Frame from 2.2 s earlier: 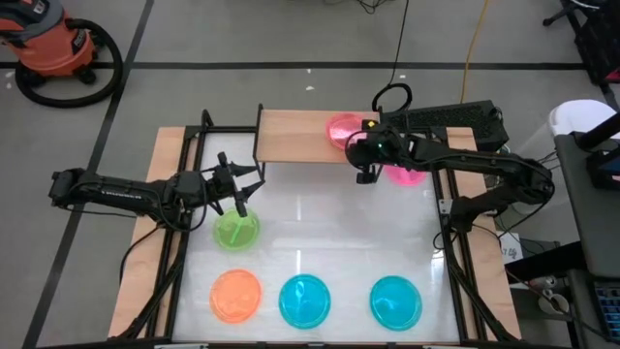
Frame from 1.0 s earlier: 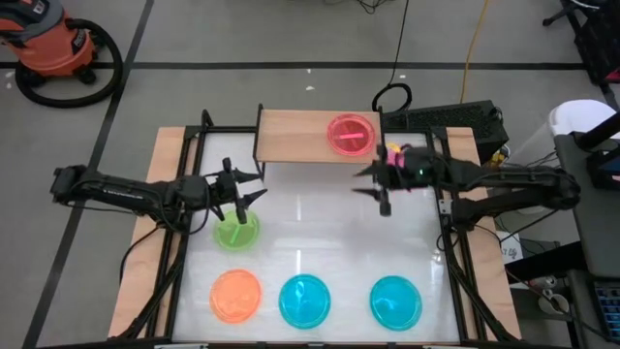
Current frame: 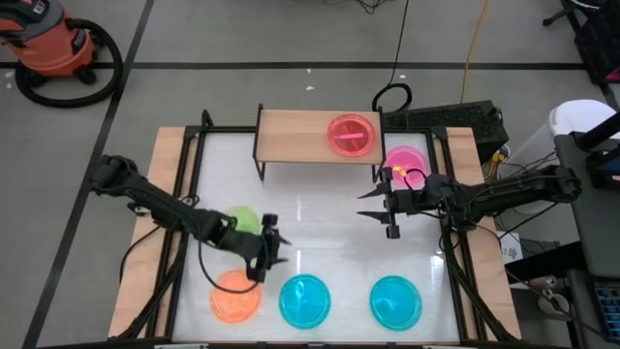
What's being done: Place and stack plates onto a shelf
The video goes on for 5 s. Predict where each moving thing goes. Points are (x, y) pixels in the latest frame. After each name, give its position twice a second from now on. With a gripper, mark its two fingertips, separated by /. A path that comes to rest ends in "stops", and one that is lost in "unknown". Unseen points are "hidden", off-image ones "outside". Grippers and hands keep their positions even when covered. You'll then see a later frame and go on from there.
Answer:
translucent blue plate: (304, 302) (304, 302) (304, 302) (304, 302) (300, 305) (306, 285) (324, 219) (337, 156) (338, 125) (347, 122) (349, 127)
robot's left gripper: (291, 246)/(288, 261) (289, 272)/(288, 286) (292, 272)/(293, 285) (293, 275)/(293, 288) (294, 281)/(294, 282) (309, 262)/(309, 263) (316, 191)/(316, 191) (321, 126)/(321, 126) (321, 109)/(321, 109) (332, 108)/(332, 108) (333, 112)/(335, 114)
robot's right gripper: (357, 211)/(356, 199) (357, 211)/(356, 199) (358, 216)/(356, 203) (358, 215)/(356, 203) (358, 215)/(356, 203) (371, 215)/(369, 202) (379, 221)/(376, 207) (378, 221)/(375, 208) (380, 220)/(378, 206) (380, 219)/(378, 206) (376, 212)/(375, 199)

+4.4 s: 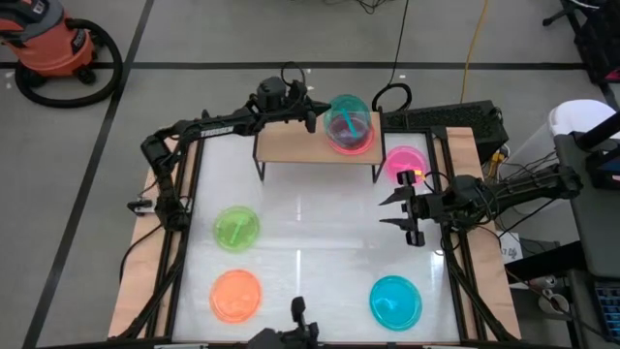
translucent blue plate: (347, 121) (349, 126) (350, 130) stops
robot's left gripper: (329, 107)/(329, 107) (334, 111)/(335, 113) (329, 109)/(332, 115) (311, 117)/(313, 127) (283, 161)/(285, 170) (278, 170)/(279, 178) stops
robot's right gripper: (380, 219)/(378, 206) (376, 213)/(375, 200) (374, 206)/(374, 193) (370, 192)/(373, 180) (371, 189)/(375, 178) (369, 184)/(374, 175) (372, 188)/(377, 179) (379, 193)/(384, 186) (394, 193)/(400, 186) (400, 191)/(406, 185) (401, 185)/(407, 179)

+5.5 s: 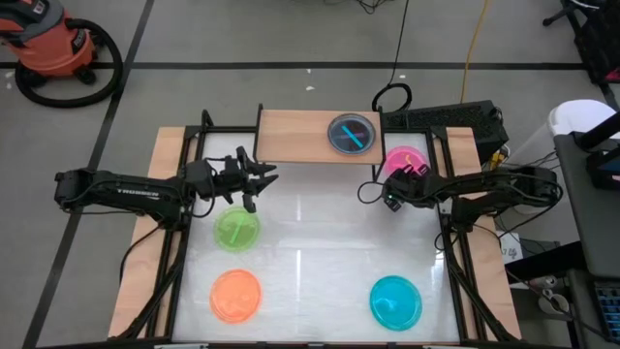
translucent pink plate: (406, 166) (406, 166) (409, 167) (412, 169) (410, 169) (403, 177) (393, 190) (372, 191) (342, 178) (320, 160) (302, 141)
robot's left gripper: (277, 167)/(279, 176) (277, 168)/(279, 176) (278, 168)/(279, 176) (278, 168)/(279, 177) (278, 168)/(279, 177) (278, 168)/(279, 177) (278, 169)/(280, 178) (278, 170)/(280, 178) (274, 169)/(275, 178) (262, 168)/(263, 177) (262, 169)/(263, 178)
robot's right gripper: (403, 186)/(410, 180) (403, 185)/(407, 181) (404, 184)/(405, 184) (403, 184)/(403, 184) (401, 179)/(401, 179) (399, 177)/(399, 177) (390, 194)/(390, 194) (383, 205)/(383, 205) (356, 190)/(356, 190) (314, 164)/(314, 164) (293, 153)/(293, 153)

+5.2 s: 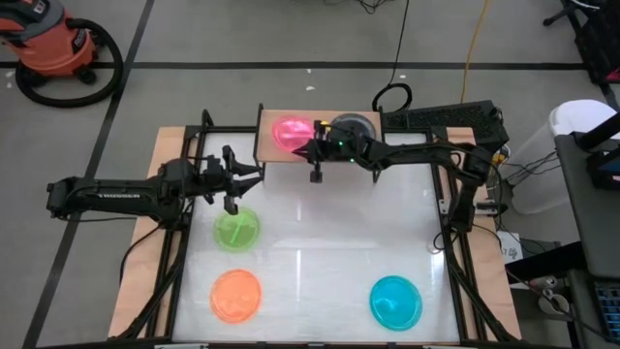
robot's left gripper: (262, 169)/(263, 178) (263, 169)/(263, 178) (263, 170)/(264, 179) (265, 190)/(266, 198) (253, 219)/(256, 227) (249, 232)/(250, 241) (238, 245)/(238, 254) (237, 253)/(238, 261) (238, 254)/(239, 262) (234, 247)/(236, 255) (235, 249)/(235, 252)
robot's right gripper: (293, 152)/(293, 152) (291, 152)/(291, 151) (287, 161)/(288, 152) (317, 202)/(315, 189) (347, 216)/(348, 204) (351, 214)/(352, 201) (351, 214)/(352, 202) (356, 222)/(356, 210) (360, 218)/(360, 206) stops

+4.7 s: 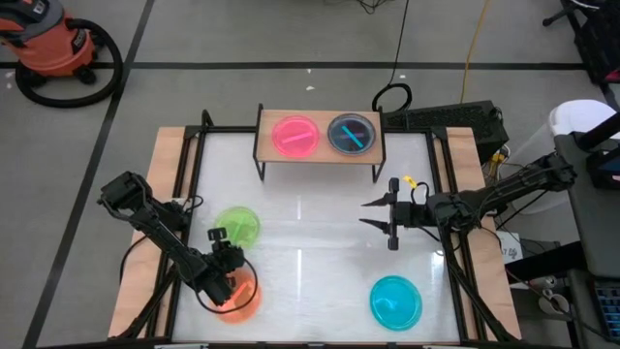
translucent green plate: (236, 229) (244, 229) (259, 209) (285, 159) (299, 131) (296, 131) stops
robot's left gripper: (234, 246)/(236, 254) (239, 255)/(239, 255) (255, 242)/(255, 242) (284, 171)/(284, 171) (292, 146)/(292, 147) (293, 142)/(292, 151) (284, 119)/(289, 132) (281, 145)/(286, 158) (280, 156)/(285, 168) stops

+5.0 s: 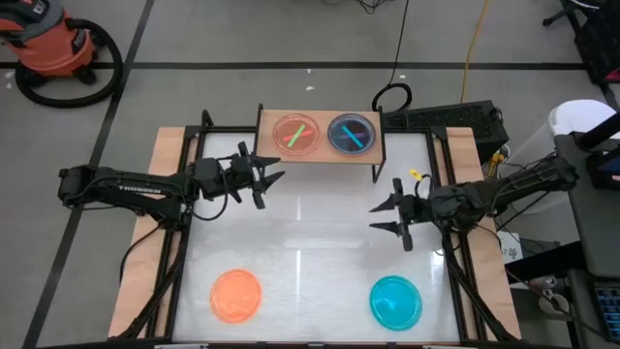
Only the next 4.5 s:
translucent blue plate: (395, 302) (395, 302) (395, 302) (395, 302) (394, 301) (391, 298) (389, 296) (368, 259) (335, 198) (303, 138)
robot's left gripper: (281, 159)/(285, 172) (282, 163)/(286, 176) (269, 165)/(272, 179) (266, 166)/(269, 179) (267, 172)/(270, 185) stops
robot's right gripper: (370, 224)/(369, 212) (377, 249)/(376, 239) (382, 269)/(381, 260) (387, 283)/(386, 274) (388, 281)/(389, 272) (390, 277)/(391, 272) (391, 274)/(391, 274) (369, 246)/(369, 246) (349, 144)/(349, 144) (317, 107)/(317, 107)

